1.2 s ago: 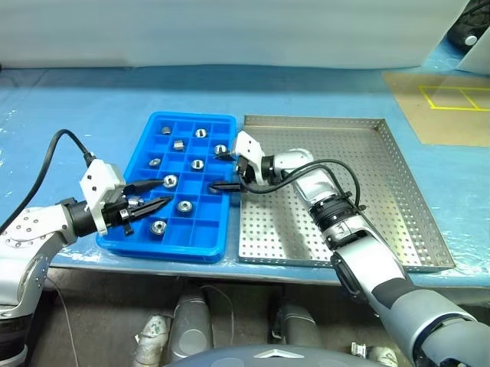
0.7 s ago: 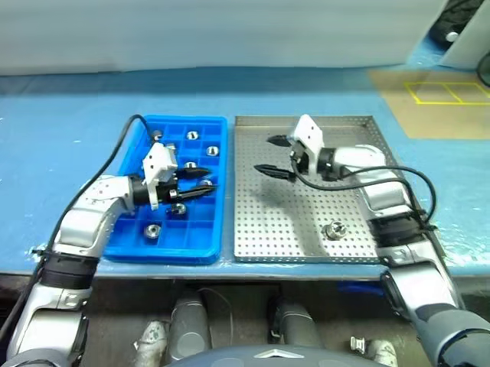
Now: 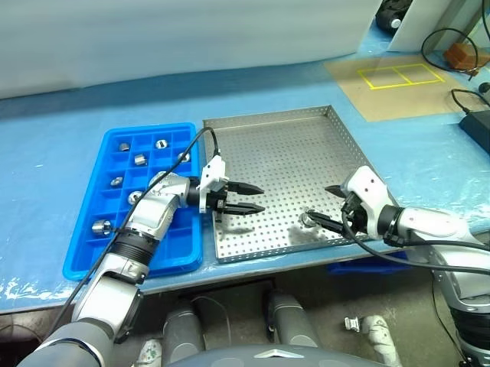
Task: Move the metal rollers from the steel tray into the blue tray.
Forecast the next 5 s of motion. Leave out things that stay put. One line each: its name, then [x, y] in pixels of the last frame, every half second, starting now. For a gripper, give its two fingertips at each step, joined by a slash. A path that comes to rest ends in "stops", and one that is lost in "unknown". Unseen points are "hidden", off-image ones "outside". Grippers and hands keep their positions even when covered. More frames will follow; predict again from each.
shiny metal roller: [309, 219] [314, 218] [317, 217] [321, 203] [278, 208] [234, 213] [208, 220] [202, 232] [190, 243] [184, 245] [184, 245]
left gripper: [265, 192]/[266, 209] [258, 197]/[259, 213] [256, 194]/[259, 211] [255, 192]/[257, 209] [218, 200]/[224, 217] [182, 208]/[190, 226] [164, 207]/[174, 224] [193, 184]/[200, 200] [232, 167]/[235, 182] [246, 170]/[248, 185] [240, 174]/[243, 189]
right gripper: [324, 189]/[305, 213] [323, 198]/[305, 219] [315, 202]/[300, 221] [315, 197]/[304, 210] [268, 203]/[264, 218] [222, 208]/[223, 226] [202, 207]/[205, 226] [236, 177]/[230, 201] [283, 158]/[266, 180] [307, 163]/[283, 180] [299, 159]/[277, 177]

